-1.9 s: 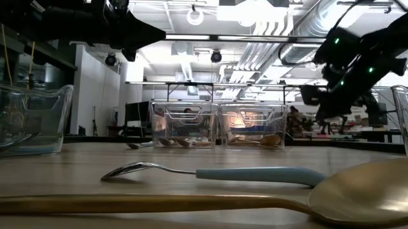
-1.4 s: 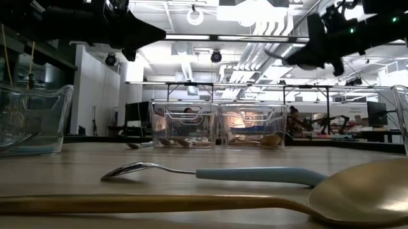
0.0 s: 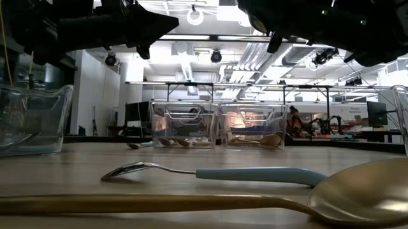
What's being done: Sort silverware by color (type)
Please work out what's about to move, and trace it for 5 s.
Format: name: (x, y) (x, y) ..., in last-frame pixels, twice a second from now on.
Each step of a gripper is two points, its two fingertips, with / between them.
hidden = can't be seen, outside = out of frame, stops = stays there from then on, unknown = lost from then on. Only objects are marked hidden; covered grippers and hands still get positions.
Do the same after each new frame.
metal spoon with gray-blue handle: (245, 8) (248, 9) (265, 7) hidden hidden hidden hidden hidden hidden hidden hidden
robot's right gripper: (239, 3)/(239, 3) (239, 1)/(239, 1) (280, 14)/(280, 14) outside outside outside outside outside outside outside outside

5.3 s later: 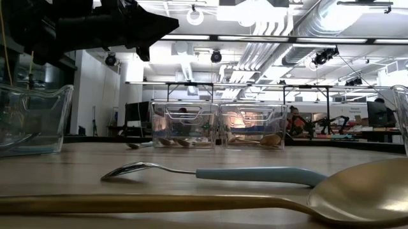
robot's left gripper: (179, 23)/(179, 23) (179, 23)/(179, 23) (179, 23)/(179, 23) (180, 25)/(180, 25) (180, 31)/(180, 31) (172, 29)/(172, 29) (169, 31)/(169, 31) (169, 31)/(169, 31) (170, 38)/(170, 36) (170, 45)/(170, 39) (148, 104)/(153, 100)
robot's right gripper: outside outside (351, 59)/(346, 63) (304, 72)/(305, 80) (259, 32)/(257, 36) (241, 30)/(240, 36) (240, 32)/(240, 32) (240, 33)/(240, 33) (240, 36)/(240, 36) stops

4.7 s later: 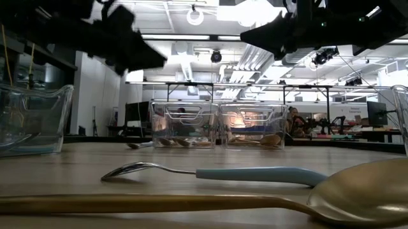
silver spoon with light blue handle: (140, 145) (140, 145) (140, 145) (141, 145) (139, 139) (133, 122) (140, 98) (167, 61) (193, 24) (210, 3) (209, 2)
robot's left gripper: (166, 63)/(168, 58) (131, 120)/(136, 117) (130, 137)/(132, 139) (130, 144)/(131, 147) (130, 143)/(130, 144) (114, 138)/(114, 138) (121, 98)/(121, 98) (166, 24)/(166, 24) (187, 16)/(187, 16) (188, 17)/(188, 17) (187, 14)/(187, 14)
robot's right gripper: (240, 38)/(240, 38) (240, 40)/(240, 40) (240, 42)/(240, 42) (240, 42)/(240, 42) (240, 42)/(240, 42) (240, 43)/(240, 43) (240, 43)/(240, 43) (240, 34)/(240, 34) (237, 10)/(236, 12) outside/(211, 16) outside/(211, 9)

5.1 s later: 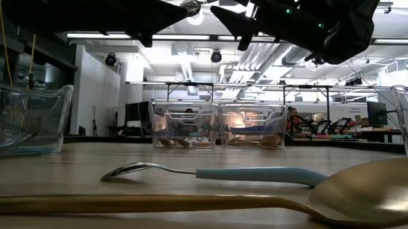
silver spoon with light blue handle: (209, 2) (209, 4) (217, 9) (232, 21) (242, 26) (252, 32) (273, 27) (301, 16) hidden hidden hidden
robot's left gripper: (187, 13)/(187, 13) (187, 20)/(187, 20) (186, 28)/(186, 26) (155, 37)/(156, 30) (154, 33)/(153, 24) (155, 36)/(154, 28) stops
robot's right gripper: outside/(211, 8) outside outside (244, 31)/(244, 32) (252, 23)/(252, 24) (252, 24)/(252, 25) (252, 24)/(252, 25) (246, 23)/(246, 24) outside outside outside

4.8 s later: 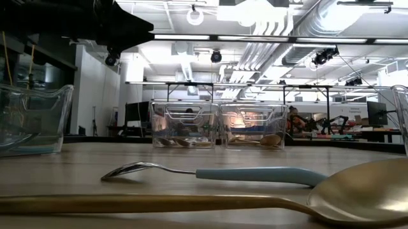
robot's left gripper: (155, 36)/(154, 28) (155, 34)/(154, 27) (155, 35)/(154, 28) (155, 35)/(154, 28) (155, 35)/(154, 28) (155, 35)/(154, 28) (155, 32)/(154, 24) (155, 22)/(153, 15) stops
robot's right gripper: outside outside outside outside outside (347, 7)/(345, 17) (268, 47)/(267, 56) (239, 20)/(237, 25) (238, 23)/(237, 29) (232, 50)/(224, 57) (253, 107)/(251, 107)

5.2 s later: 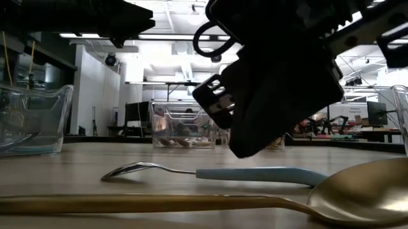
silver fork with light blue handle: (215, 174) (216, 172) (178, 163) (176, 162) (175, 162) (175, 162) (181, 162) (207, 159) (234, 156) (233, 92) (224, 34)
robot's right gripper: (242, 147)/(240, 147) (235, 172)/(235, 172) (203, 170)/(203, 170) (191, 133)/(191, 133) (177, 127)/(171, 129) (176, 136)/(168, 136) (178, 172)/(172, 168) (179, 174)/(178, 174) (223, 158)/(223, 158) (220, 89)/(220, 89) (219, 27)/(219, 27)

